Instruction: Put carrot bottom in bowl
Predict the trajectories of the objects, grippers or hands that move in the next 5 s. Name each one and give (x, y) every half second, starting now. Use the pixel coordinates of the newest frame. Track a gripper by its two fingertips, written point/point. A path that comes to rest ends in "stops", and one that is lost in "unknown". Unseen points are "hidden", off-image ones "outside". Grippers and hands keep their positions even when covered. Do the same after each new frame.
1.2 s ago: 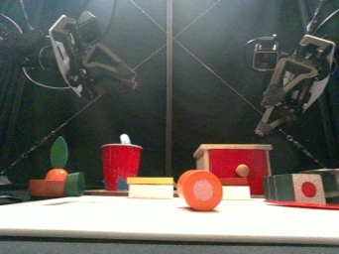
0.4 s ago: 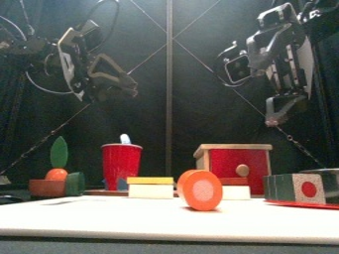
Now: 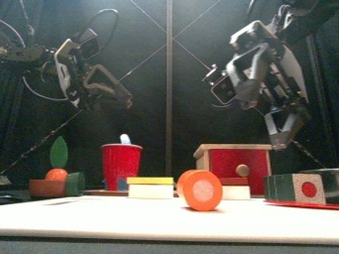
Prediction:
orange toy carrot piece: (200, 190) (200, 190) (200, 190) (200, 190) (200, 190) (201, 190) (204, 190) (275, 148) (335, 158) hidden hidden
left gripper: (131, 104)/(129, 107) (128, 108)/(126, 111) (125, 113)/(123, 116) (123, 116)/(121, 120) (121, 120)/(118, 123) (116, 124)/(114, 128) (115, 125)/(113, 128) (116, 120)/(114, 124) (120, 117)/(118, 121) stops
right gripper: (247, 107)/(278, 148) (205, 135)/(257, 166) (171, 162)/(235, 190) (166, 183)/(235, 204) (165, 191)/(234, 206) (164, 191)/(227, 203) (180, 191)/(223, 195) (258, 150)/(287, 150) (325, 161)/(337, 162) (318, 176)/(337, 178) (313, 179)/(337, 183)

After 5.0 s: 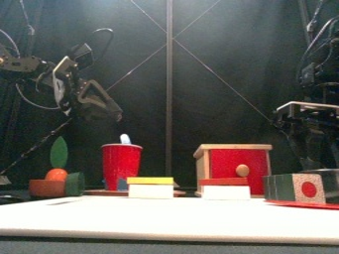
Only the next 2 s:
left gripper: (121, 117)/(119, 120) (123, 110)/(121, 114) (127, 102)/(124, 106) (127, 85)/(125, 89) (127, 85)/(125, 89)
right gripper: (313, 179)/(337, 183) (294, 157)/(319, 165) (274, 133)/(295, 145) (247, 78)/(245, 100) (238, 79)/(235, 99)

